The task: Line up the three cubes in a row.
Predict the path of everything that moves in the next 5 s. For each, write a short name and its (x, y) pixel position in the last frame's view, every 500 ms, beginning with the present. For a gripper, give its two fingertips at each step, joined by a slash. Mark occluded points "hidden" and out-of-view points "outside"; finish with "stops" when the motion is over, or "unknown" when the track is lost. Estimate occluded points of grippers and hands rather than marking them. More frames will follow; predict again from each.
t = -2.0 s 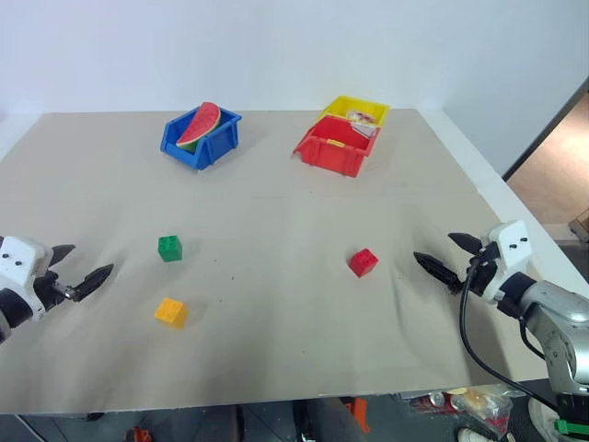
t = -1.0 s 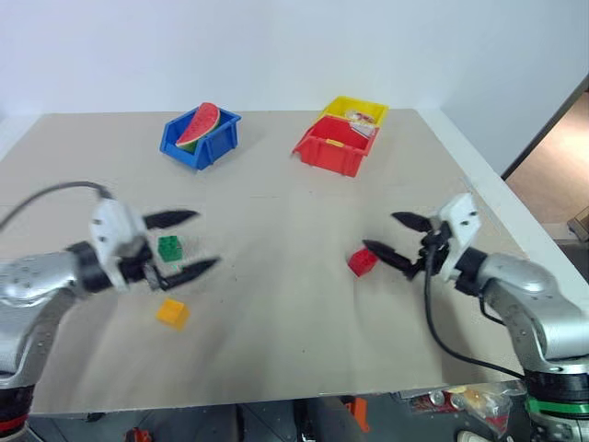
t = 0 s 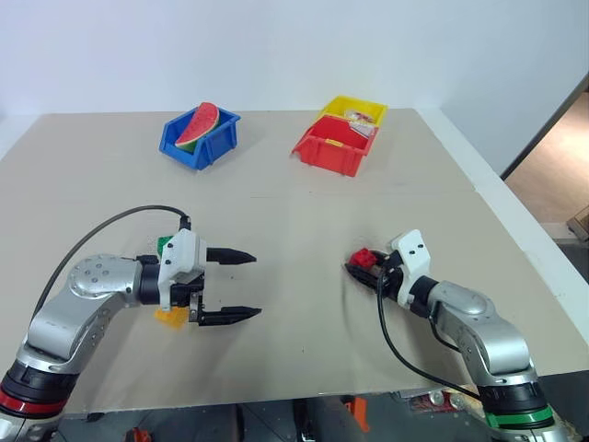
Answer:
red cube: (363, 262) (335, 248) (317, 252) (314, 264) (313, 269) stops
green cube: (169, 249) (165, 249) (164, 249) (164, 249) hidden (164, 249) (164, 249) (164, 249) (164, 249) (163, 249) (201, 248)
left gripper: (257, 260)/(262, 310) (253, 269)/(260, 318) (246, 268)/(256, 316) (238, 262)/(252, 306) (194, 239)/(221, 267) (126, 219)/(169, 220) (133, 225)/(170, 226) (138, 230)/(170, 231) (144, 243)/(175, 240) (150, 243)/(174, 242) (193, 239)/(211, 247)
right gripper: (367, 250)/(344, 264) (334, 235)/(320, 257) (313, 239)/(307, 268) (306, 251)/(306, 283) (303, 240)/(304, 280) (305, 220)/(300, 262) (307, 218)/(302, 260) (310, 215)/(305, 258) (312, 216)/(306, 258) (313, 216)/(307, 258) (317, 220)/(312, 263)

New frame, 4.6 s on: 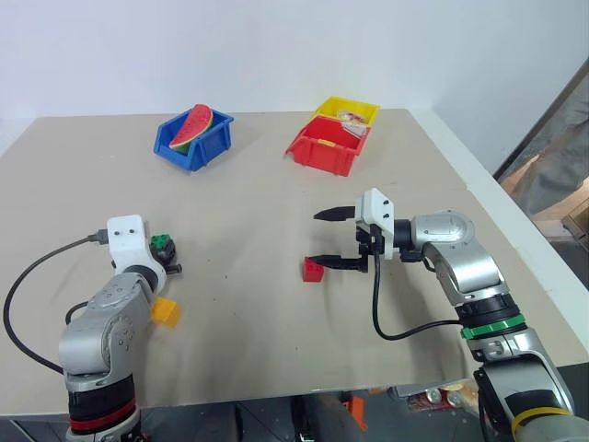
green cube: (162, 247) (211, 248) (252, 252) (265, 267) (271, 273) stops
left gripper: (148, 241)/(172, 240) (204, 238)/(221, 249) (251, 239)/(263, 258) (266, 253)/(275, 272) (274, 259)/(280, 280) (274, 262)/(279, 287) (265, 245)/(274, 280) (214, 204)/(244, 231) (147, 232)/(193, 240) (142, 271)/(188, 276) (153, 288)/(195, 296)
right gripper: (313, 216)/(307, 258) (317, 222)/(313, 264) (323, 226)/(319, 270) (332, 227)/(326, 270) (336, 228)/(329, 271) (338, 230)/(329, 272) (334, 227)/(328, 271) (334, 224)/(328, 268) (328, 226)/(325, 270) stops

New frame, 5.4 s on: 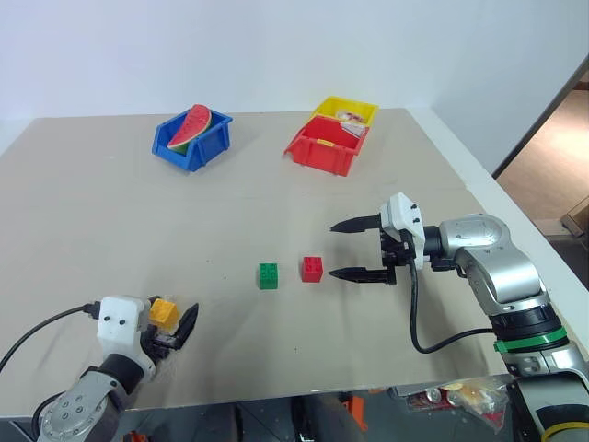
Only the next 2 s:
yellow cube: (166, 313) (170, 310) (203, 267) (214, 275) (216, 281)
left gripper: (160, 296)/(198, 303) (170, 296)/(190, 300) (214, 255)/(225, 271) (226, 265)/(233, 282) (229, 272)/(234, 290)
right gripper: (329, 229)/(328, 273) (325, 231)/(325, 275) (318, 244)/(324, 294) (321, 238)/(325, 286) (325, 233)/(326, 280)

